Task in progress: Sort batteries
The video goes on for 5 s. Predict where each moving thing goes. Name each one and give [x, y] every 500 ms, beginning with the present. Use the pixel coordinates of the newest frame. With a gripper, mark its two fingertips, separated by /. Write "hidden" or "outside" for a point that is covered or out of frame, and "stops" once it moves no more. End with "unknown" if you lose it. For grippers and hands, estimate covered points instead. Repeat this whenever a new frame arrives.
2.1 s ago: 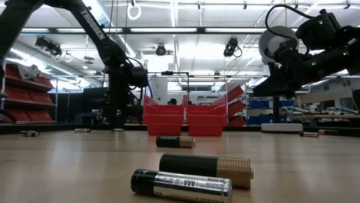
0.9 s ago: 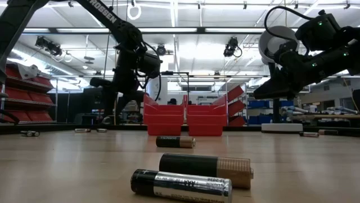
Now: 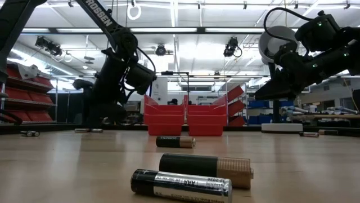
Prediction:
silver and black battery: [97, 131] [97, 131] [97, 131] [95, 131] [97, 131] [104, 131] [111, 130] [118, 130] [125, 130] [131, 130] [135, 130]
silver and black battery: [83, 130] [83, 130] [83, 130] [83, 130] [86, 127] [105, 113] [124, 98] [139, 86] hidden hidden hidden
robot's left gripper: [83, 121]/[87, 126] [87, 116]/[90, 121] [89, 123]/[90, 125] [70, 118]/[75, 123] [76, 132]/[82, 136] [78, 135]/[81, 136] [85, 121]/[87, 121] [158, 81]/[159, 80] [190, 83]/[191, 82] [197, 80]/[200, 77] [168, 72]/[172, 71]

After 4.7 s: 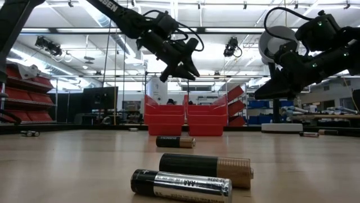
silver and black battery: [133, 130] [137, 129] [140, 129] [144, 129] [148, 129] [147, 129] [143, 129] [140, 129] [136, 129] stops
robot's left gripper: [194, 79]/[198, 75] [154, 86]/[157, 85] [142, 116]/[146, 115] [145, 126]/[149, 125] [145, 120]/[149, 119] [147, 123]/[148, 123] [145, 128]/[146, 128] [141, 131]/[142, 131] [137, 114]/[139, 114] [137, 117]/[141, 116] [133, 120]/[137, 119]

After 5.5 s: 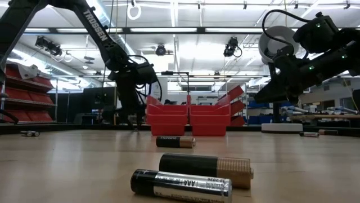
silver and black battery: [134, 130] [132, 129] [125, 117] [168, 80] [191, 74] [198, 88] hidden hidden hidden hidden hidden
robot's left gripper: [133, 129]/[138, 129] [128, 131]/[131, 131] [124, 118]/[126, 118] [170, 76]/[172, 76] [188, 73]/[190, 72] [196, 90]/[201, 88] [157, 86]/[163, 84] [91, 91]/[99, 94] [42, 111]/[61, 116] [31, 110]/[52, 115] [34, 115]/[56, 118]

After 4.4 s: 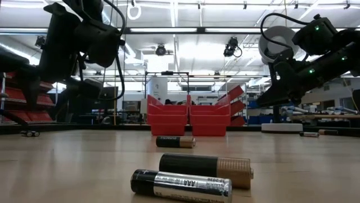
silver and black battery: [34, 134] [34, 134] [52, 133] [58, 134] [64, 135] [67, 136] [67, 136] [67, 136] [71, 124] [115, 84] [168, 49]
silver and black battery: [26, 134] [26, 134] [19, 134] [16, 134] [22, 134] [30, 133] [37, 133] [46, 133] [56, 133] [67, 132] [78, 132]
robot's left gripper: [32, 110]/[53, 116] [34, 111]/[56, 115] [36, 136]/[59, 136] [50, 119]/[67, 123] [63, 131]/[74, 136] [64, 127]/[76, 131] [71, 123]/[90, 124] [58, 143]/[79, 142] [67, 139]/[70, 139] [111, 81]/[114, 81] [192, 41]/[194, 40]

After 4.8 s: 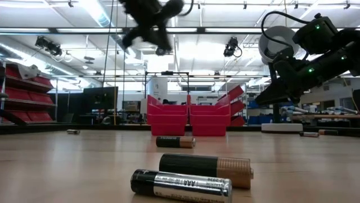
silver and black battery: [73, 132] [85, 131] [97, 131] [108, 131] [119, 130] [128, 130] [135, 130] [141, 129] stops
robot's left gripper: [169, 51]/[171, 50] [202, 63]/[203, 62] [202, 79]/[208, 76] [193, 69]/[200, 64] [147, 71]/[156, 71] [125, 79]/[134, 81] [125, 104]/[134, 103] [133, 121]/[141, 118] [139, 122]/[146, 122] [137, 125]/[145, 125] [132, 128]/[140, 129]

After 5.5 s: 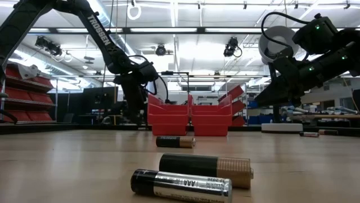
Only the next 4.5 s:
silver and black battery: [143, 129] [135, 129] [117, 130] [99, 131] [83, 132] [71, 133] [60, 133] [61, 133] [60, 133] [109, 106]
robot's left gripper: [139, 125]/[147, 125] [133, 129]/[141, 129] [124, 125]/[131, 127] [109, 95]/[113, 97] [66, 112]/[63, 114] [70, 126]/[64, 128] [60, 137]/[53, 139] [64, 135]/[60, 139] [64, 135]/[63, 135] [102, 115]/[102, 115]
robot's right gripper: [255, 101]/[257, 104] [255, 101]/[257, 104] [256, 102]/[258, 105] [256, 102]/[258, 105] [256, 101]/[258, 105] [256, 102]/[258, 105] [257, 104]/[260, 107] [257, 104]/[259, 107] [259, 105]/[260, 108] [264, 114]/[266, 116]

